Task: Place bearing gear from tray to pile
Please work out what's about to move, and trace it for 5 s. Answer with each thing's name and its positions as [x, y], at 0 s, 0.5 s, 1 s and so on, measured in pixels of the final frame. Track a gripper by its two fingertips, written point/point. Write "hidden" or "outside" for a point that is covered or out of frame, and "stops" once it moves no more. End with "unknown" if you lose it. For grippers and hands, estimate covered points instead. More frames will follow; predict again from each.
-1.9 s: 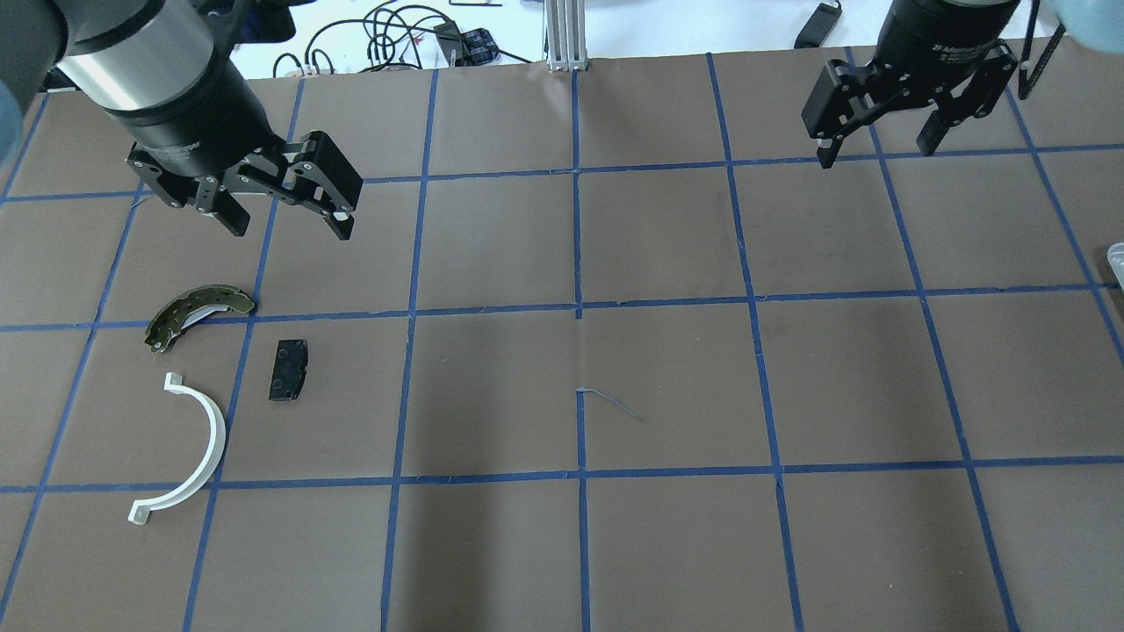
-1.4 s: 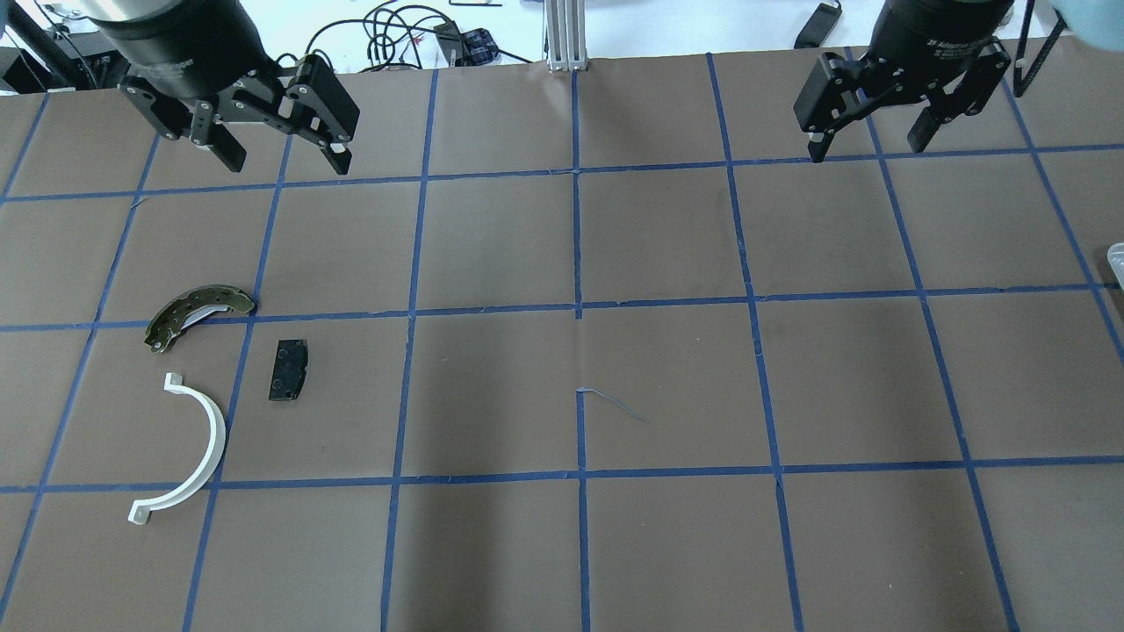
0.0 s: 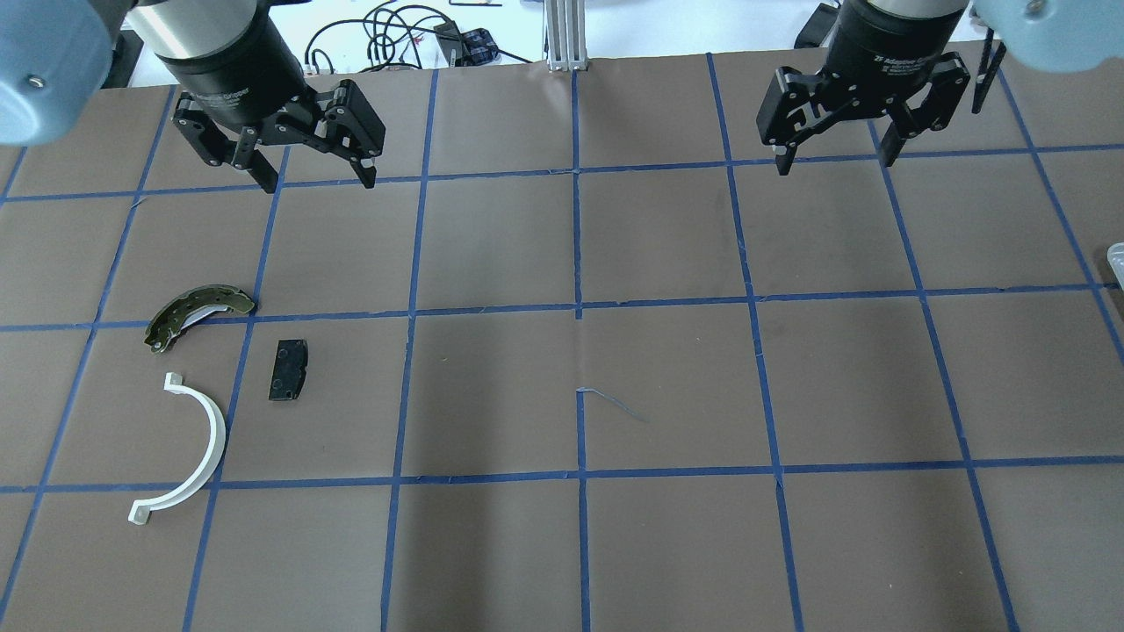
robot's right gripper: [787, 168]/[882, 161] [939, 151]/[1028, 125] outside outside outside outside outside outside outside outside outside

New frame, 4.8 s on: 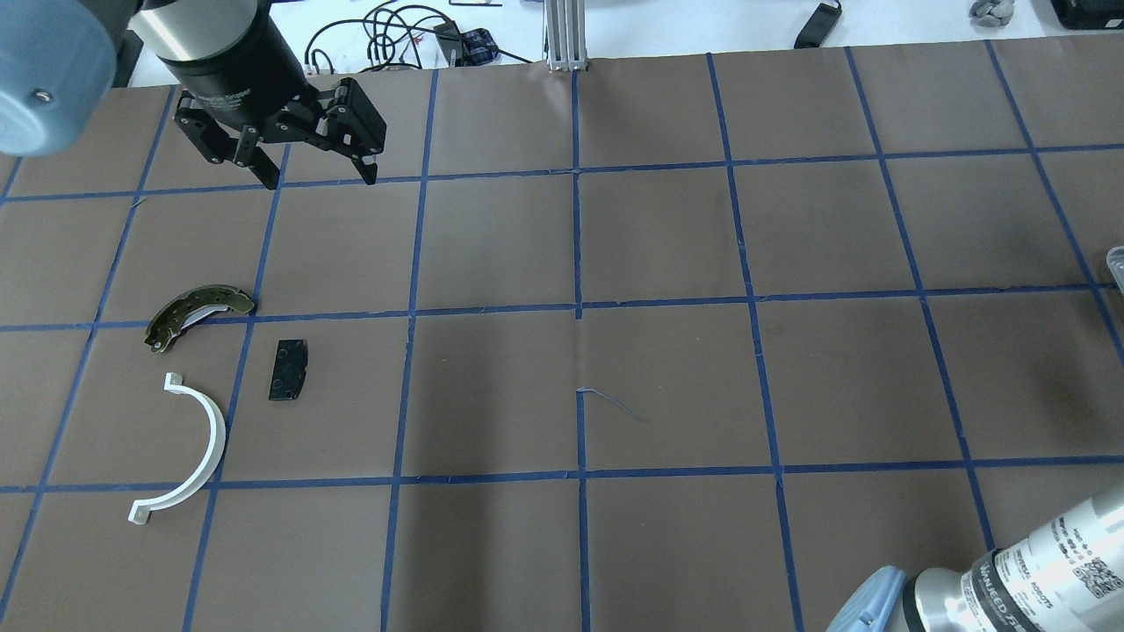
small black bearing gear: hidden hidden hidden hidden hidden [620, 244] [598, 263] [557, 298] [516, 333] [508, 341] [508, 341]
robot's left gripper: [281, 183]/[370, 177] [281, 182]/[370, 176] [282, 182]/[371, 177] [281, 182]/[370, 177] [280, 182]/[369, 177] [279, 182]/[368, 176] [279, 182]/[368, 176] [279, 182]/[368, 176] [279, 182]/[368, 176] [282, 182]/[370, 176] [318, 196]/[401, 192]
robot's right gripper: outside outside outside [1038, 207]/[1048, 197] [863, 188]/[878, 180] [675, 221]/[692, 217] [555, 281]/[572, 281] [503, 328]/[520, 329] [524, 303]/[563, 307] [658, 249]/[727, 244] [833, 221]/[901, 215]

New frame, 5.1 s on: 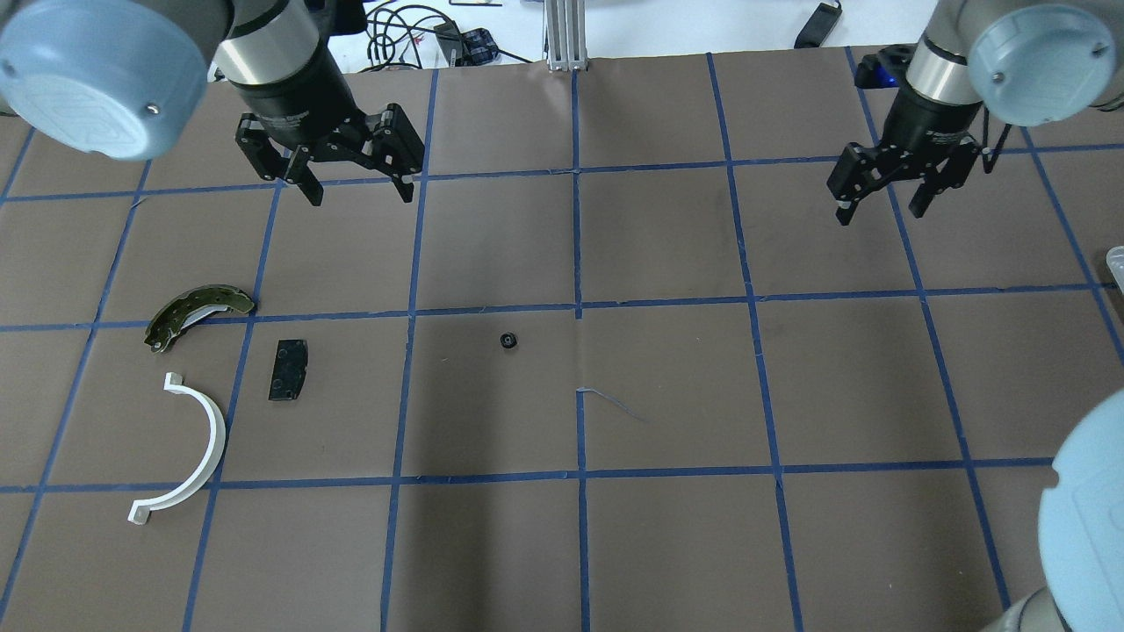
small black bearing gear: [508, 341] [508, 341] [508, 341] [508, 341] [508, 341] [508, 341] [508, 341] [490, 325] [465, 303] [381, 295] [287, 313]
robot's left gripper: [327, 201]/[409, 197] [396, 255]/[468, 253] [438, 313]/[504, 311] [459, 335]/[521, 335] [478, 343]/[538, 345] [486, 340]/[541, 343] [492, 341]/[536, 342] [506, 340]/[522, 340] [474, 305]/[490, 305] [381, 293]/[396, 294] [271, 314]/[285, 317]
robot's right gripper: [853, 220]/[921, 213] [1022, 223]/[1088, 213] outside outside outside outside outside outside outside outside outside

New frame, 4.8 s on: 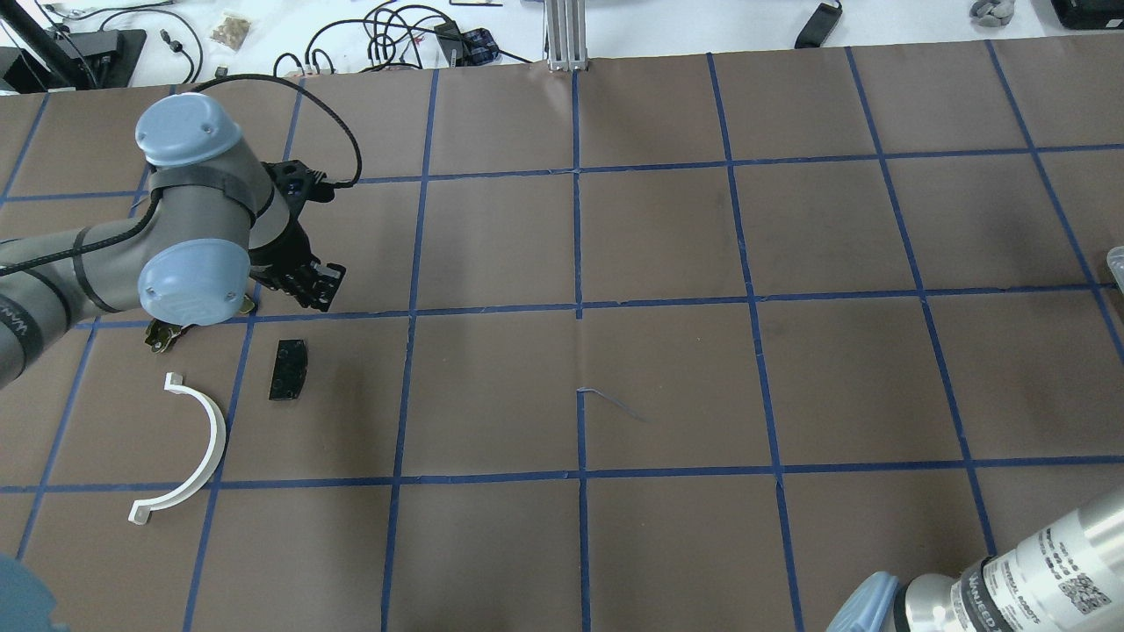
small black bearing gear: [314, 304] [249, 326] [242, 335] [260, 347] [260, 348] [260, 348] hidden hidden hidden hidden hidden
small black bearing gear: hidden [1040, 216] [838, 212] [643, 265] [554, 311] [539, 341] stops
robot's left gripper: [311, 303]/[326, 306] [241, 327]/[256, 330] [238, 334]/[252, 336] [223, 324]/[264, 331] [232, 288]/[290, 297] [271, 277]/[332, 282] [343, 281]/[406, 280] [459, 297]/[523, 295] [508, 324]/[570, 326] [514, 336]/[570, 338] [520, 340]/[565, 342]
robot's right gripper: outside [1063, 222]/[1080, 217] [834, 211]/[851, 208] [645, 260]/[662, 261] [547, 306]/[563, 308] [533, 310]/[573, 315] [643, 240]/[713, 238] [775, 159]/[861, 157] [791, 158]/[888, 161] [791, 174]/[886, 181] [794, 170]/[893, 176]

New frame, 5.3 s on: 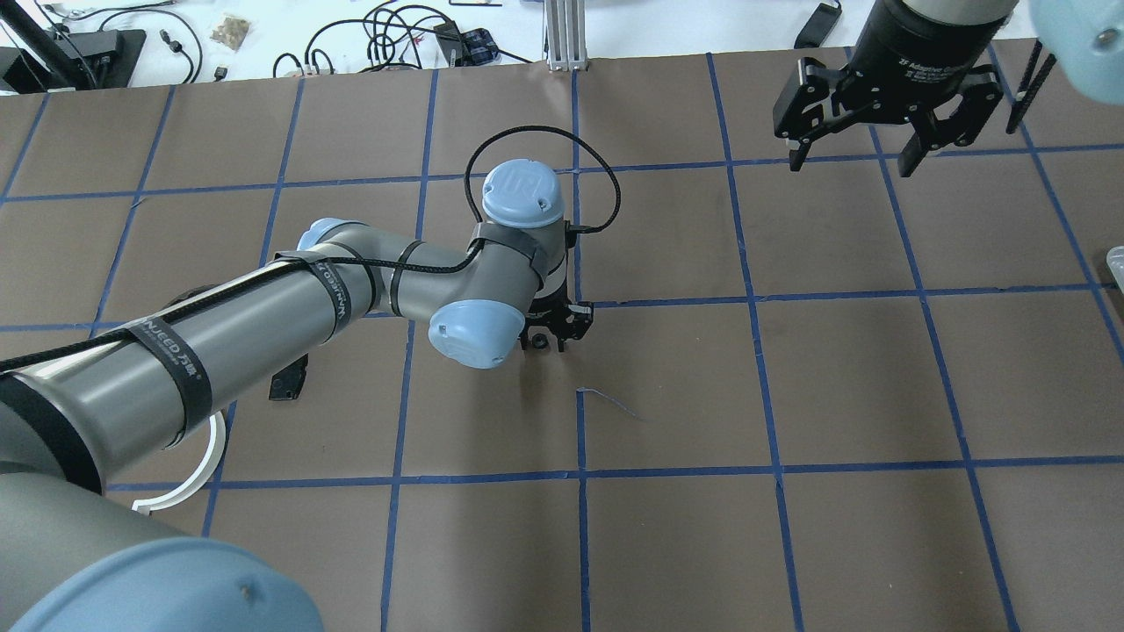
small black bearing gear: [539, 341] [538, 335] [515, 314] [393, 295] [292, 334] [244, 369] stops
robot's left gripper: [526, 343]/[561, 344] [535, 337]/[551, 338] [512, 312]/[528, 312] [388, 293]/[403, 296] [275, 332]/[289, 336] [236, 370]/[249, 374] [227, 365]/[260, 373] [234, 308]/[295, 314] [260, 251]/[346, 250] [284, 240]/[376, 239] [286, 227]/[377, 228]

